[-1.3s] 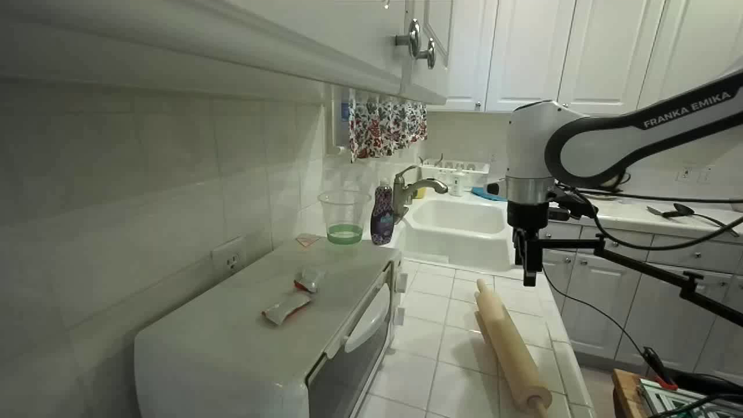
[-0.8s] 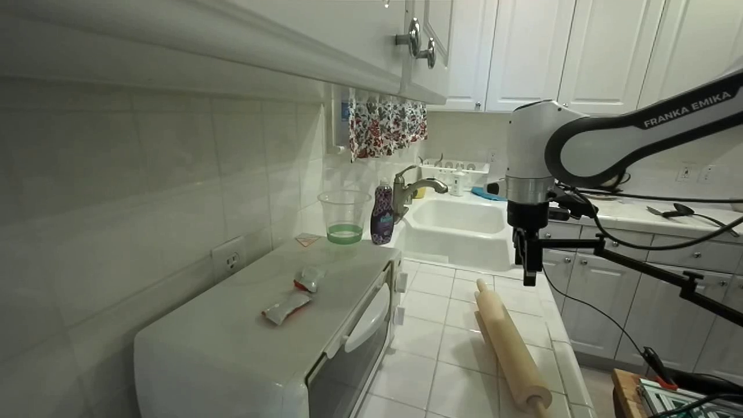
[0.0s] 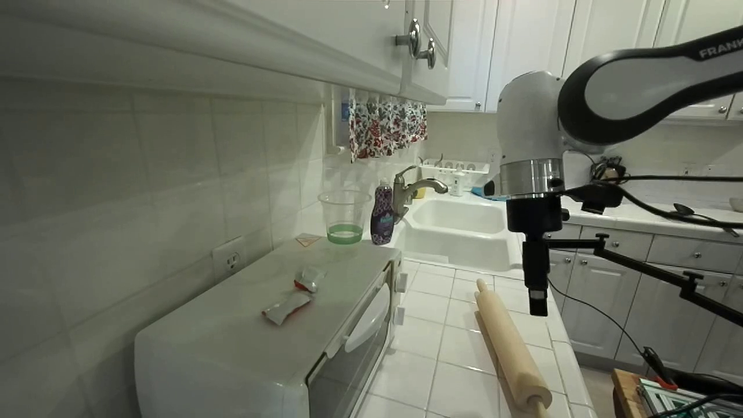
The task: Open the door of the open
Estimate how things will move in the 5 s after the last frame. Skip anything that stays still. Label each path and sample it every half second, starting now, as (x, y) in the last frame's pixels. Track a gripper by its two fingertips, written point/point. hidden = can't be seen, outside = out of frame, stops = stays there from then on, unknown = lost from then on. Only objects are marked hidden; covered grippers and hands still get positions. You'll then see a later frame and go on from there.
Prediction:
gripper: (539, 296)/(538, 314) (499, 303)/(473, 309) (482, 309)/(445, 307) (474, 306)/(433, 300) (463, 316)/(410, 299) (443, 320)/(391, 292) (431, 324)/(380, 294) (417, 324)/(371, 296) (403, 323)/(368, 301) (405, 330)/(368, 307) (406, 330)/(373, 309)

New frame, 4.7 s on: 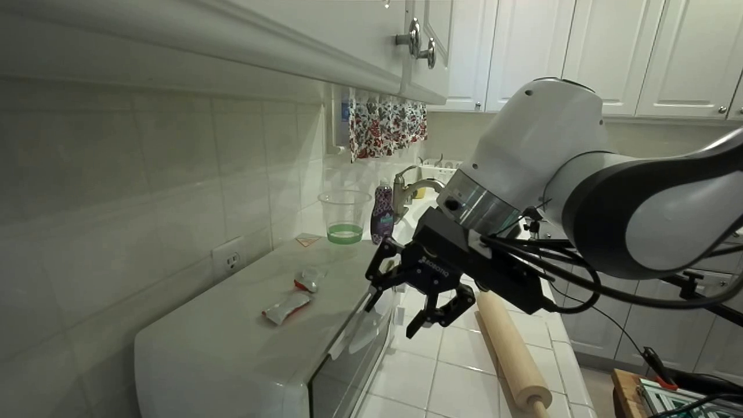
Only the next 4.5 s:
toaster oven glass door with white handle: (355, 352) (362, 357) (374, 365) (395, 376) (413, 390) (417, 395) stops
gripper: (406, 331)/(369, 308) (406, 329)/(376, 310) (423, 337)/(394, 319) (458, 369)/(426, 351) (501, 405)/(463, 390) (534, 408)/(475, 388) (572, 386)/(509, 376) (540, 316)/(493, 313) (540, 275)/(505, 275) unknown

